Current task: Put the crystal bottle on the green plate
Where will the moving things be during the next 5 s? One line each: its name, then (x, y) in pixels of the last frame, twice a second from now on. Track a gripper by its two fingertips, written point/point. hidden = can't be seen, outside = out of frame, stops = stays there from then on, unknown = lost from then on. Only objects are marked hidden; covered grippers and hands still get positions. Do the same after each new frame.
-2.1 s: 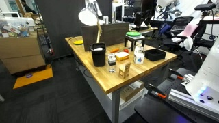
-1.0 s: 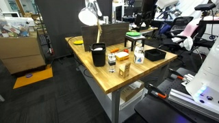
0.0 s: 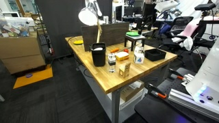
gripper: (148, 30)/(140, 34) (160, 29)/(151, 32) (160, 30)/(152, 33) (161, 29)/(153, 32) (162, 28)/(155, 31) (162, 28)/(155, 31) (160, 28)/(154, 31) (157, 29)/(152, 32) (157, 29)/(152, 32) (154, 31)/(149, 33) (150, 36)/(146, 38)

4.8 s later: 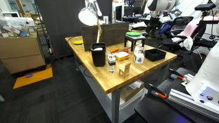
small crystal bottle: (140, 51) (140, 51) (140, 51) (140, 51) (140, 51) (140, 51) (140, 51) (140, 51) (140, 51) (140, 51) (143, 45)
gripper: (151, 35)/(147, 37) (150, 36)/(146, 38) (149, 37)/(145, 39) (147, 39)/(144, 41) (147, 39)/(144, 41) (146, 40)/(143, 42) (144, 46)/(142, 48) (143, 46)/(141, 49) (143, 49)/(141, 51) (142, 49)/(141, 50) (145, 43)/(143, 44)

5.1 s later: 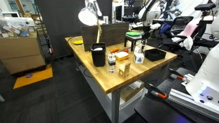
small crystal bottle: (143, 44) (148, 34) (149, 31) (149, 28) (148, 24) (147, 23) (147, 23) (142, 25) (138, 29) stops
gripper: (146, 42)/(144, 43) (152, 31)/(150, 32) (152, 27)/(150, 28) (152, 27)/(149, 28) (150, 22)/(148, 23) (150, 22)/(147, 23) (150, 22)/(147, 23) (145, 23)/(143, 24) (140, 29)/(139, 29) stops

